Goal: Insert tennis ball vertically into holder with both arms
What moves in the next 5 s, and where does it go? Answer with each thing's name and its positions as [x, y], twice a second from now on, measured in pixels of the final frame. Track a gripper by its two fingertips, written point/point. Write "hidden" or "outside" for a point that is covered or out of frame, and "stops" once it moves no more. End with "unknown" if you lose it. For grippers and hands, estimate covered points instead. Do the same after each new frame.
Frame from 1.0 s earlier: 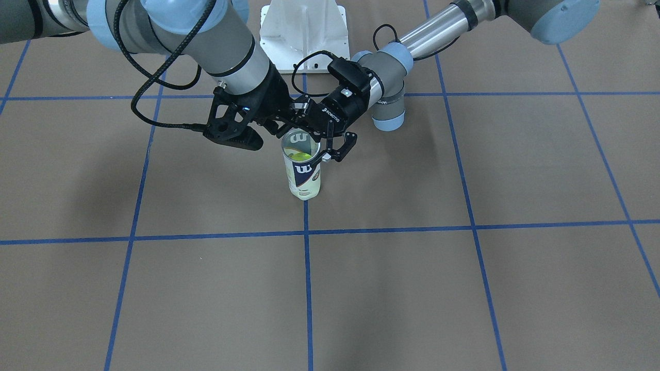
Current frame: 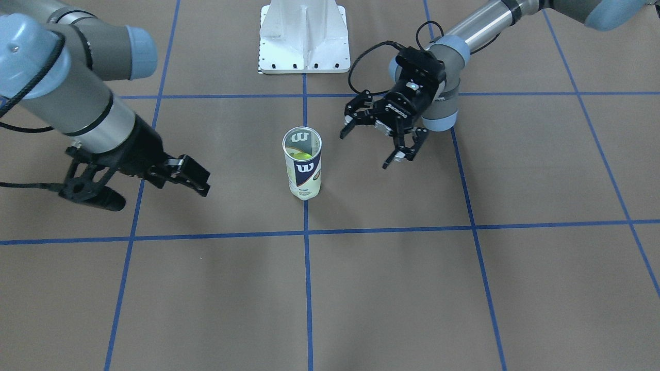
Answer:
robot's left gripper: [383, 165]/[343, 137] [491, 207]/[449, 187] [590, 241]/[543, 237] outside/[618, 255] outside/[643, 214] outside/[645, 157] outside/[654, 133] outside/[659, 133] outside stops
robot's right gripper: [205, 193]/[165, 186] [106, 218]/[62, 216] [56, 227]/[7, 228] [14, 239]/outside outside outside outside outside outside outside outside

